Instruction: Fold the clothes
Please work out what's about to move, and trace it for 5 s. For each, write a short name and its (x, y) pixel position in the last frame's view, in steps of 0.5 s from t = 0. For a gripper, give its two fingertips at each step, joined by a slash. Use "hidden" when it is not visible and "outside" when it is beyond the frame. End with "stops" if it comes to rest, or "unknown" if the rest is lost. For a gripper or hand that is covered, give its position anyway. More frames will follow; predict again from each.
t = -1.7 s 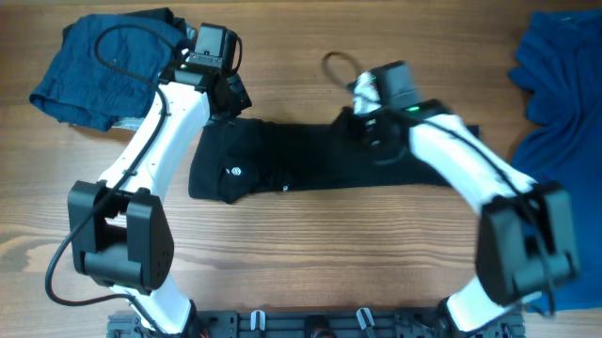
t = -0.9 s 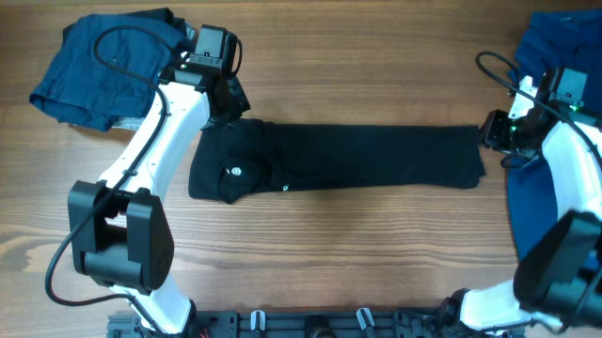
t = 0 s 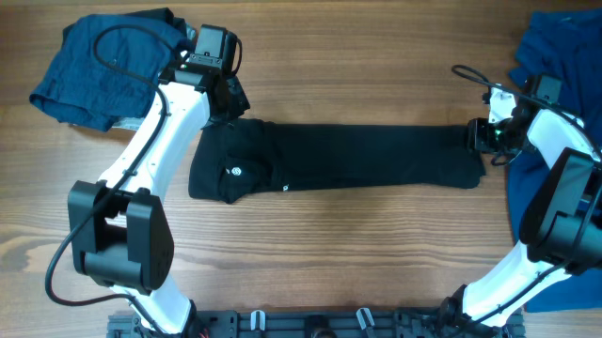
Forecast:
black garment: (331, 158) (352, 155) (369, 153) (368, 151) (343, 152) (333, 152) stops
robot's left gripper: (220, 112)/(229, 108) (217, 111)/(226, 107) (187, 118)/(199, 111) (184, 118)/(201, 109) stops
robot's right gripper: (462, 141)/(482, 143) (472, 135)/(474, 135) (513, 139)/(514, 139) (465, 128)/(465, 128) (388, 124)/(389, 124) (354, 126)/(373, 129) (363, 113)/(364, 113) (343, 102)/(348, 103) (358, 156)/(358, 156) (355, 143)/(355, 143) (363, 124)/(363, 124)

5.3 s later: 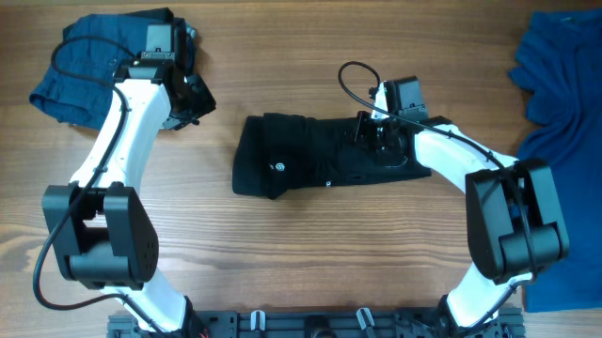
black garment: (328, 153) (328, 153) (328, 153) (328, 153) (334, 152) (364, 148) (373, 145) (360, 145) (345, 146) (334, 146) (330, 146)
robot's right gripper: (347, 134)/(348, 134) (388, 120)/(392, 121) (427, 136)/(443, 135) (412, 141)/(422, 140) (418, 141)/(419, 141) (461, 141)/(462, 141) (459, 121)/(460, 121) (390, 107)/(391, 107) (345, 116)/(345, 116) (326, 114)/(327, 114) (293, 137)/(298, 136)

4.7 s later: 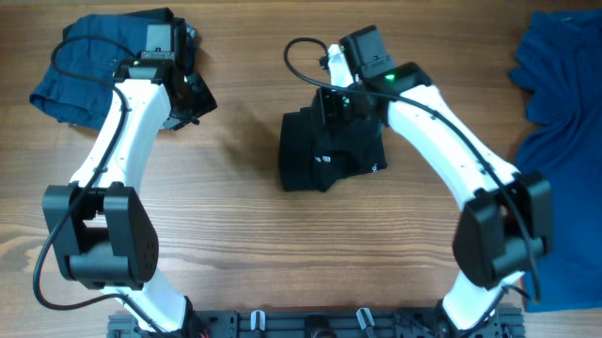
robot's left gripper: (186, 116)/(206, 105) (187, 116)/(206, 105) (266, 110)/(266, 110) (299, 125)/(299, 125) (294, 88)/(294, 88) (312, 152)/(312, 152) (317, 144)/(317, 144) (318, 126)/(318, 126) (317, 128)/(317, 128) (322, 132)/(322, 132) (321, 162)/(321, 162)
robot's right gripper: (314, 115)/(315, 115) (270, 140)/(294, 136) (363, 91)/(364, 91) (351, 106)/(352, 106) (366, 104)/(367, 104) (374, 149)/(374, 149) (377, 128)/(377, 128) (356, 151)/(356, 151) (355, 169)/(355, 169) (354, 111)/(354, 111) (349, 114)/(349, 115)

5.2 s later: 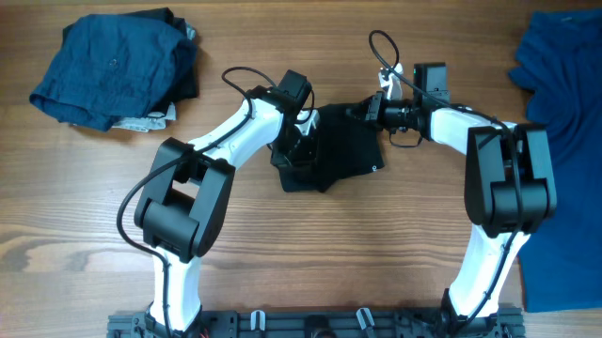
robot's left gripper: (316, 170)/(316, 170) (307, 125)/(308, 125) (305, 117)/(307, 117) (270, 98)/(304, 96) (259, 136)/(301, 133) (272, 150)/(312, 148) (280, 151)/(320, 149) (295, 148)/(311, 147) (302, 143)/(303, 143) (286, 94)/(287, 94) (268, 57)/(269, 57)
robot's right gripper: (348, 113)/(348, 113) (351, 104)/(351, 104) (367, 155)/(367, 155) (369, 161)/(373, 163) (416, 129)/(437, 142) (433, 134)/(459, 148) (433, 133)/(459, 147) (432, 120)/(466, 137) (434, 111)/(469, 127) stops

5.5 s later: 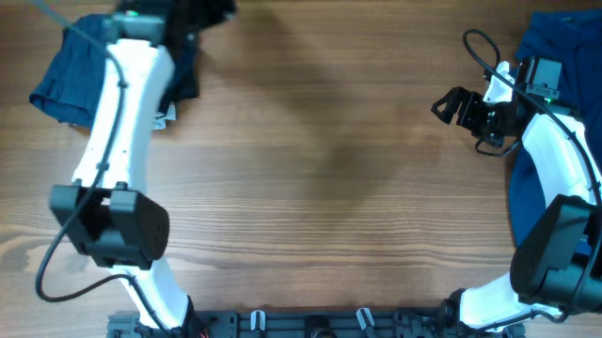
robot's left gripper: outside (60, 7)/(60, 6) (89, 62)/(90, 61) (67, 100)/(81, 72) (67, 61)/(74, 47) (68, 73)/(68, 73) (68, 41)/(68, 41) (147, 59)/(147, 59) (152, 20)/(154, 18) (154, 10)/outside (153, 10)/outside
robot's right gripper: (435, 108)/(469, 124) (435, 108)/(469, 124) (435, 108)/(469, 124) (435, 108)/(469, 124) (435, 108)/(469, 124) (435, 108)/(469, 124) (435, 108)/(469, 124) (435, 108)/(469, 124) (435, 108)/(469, 124) (435, 108)/(469, 124) (442, 100)/(478, 115)

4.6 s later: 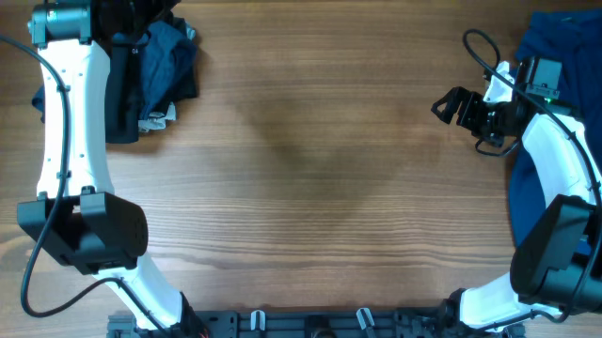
robot's left gripper: (153, 10)/outside (153, 10)/outside (154, 11)/outside (154, 11)/outside (154, 11)/outside (154, 11)/outside (154, 11)/outside (82, 15)/outside (120, 151)/(164, 134) (149, 176)/(188, 167) (152, 182)/(190, 172)
robot's right gripper: (435, 108)/(469, 124) (459, 80)/(500, 92) (498, 162)/(574, 153) (448, 167)/(504, 159) (427, 173)/(476, 167) stops

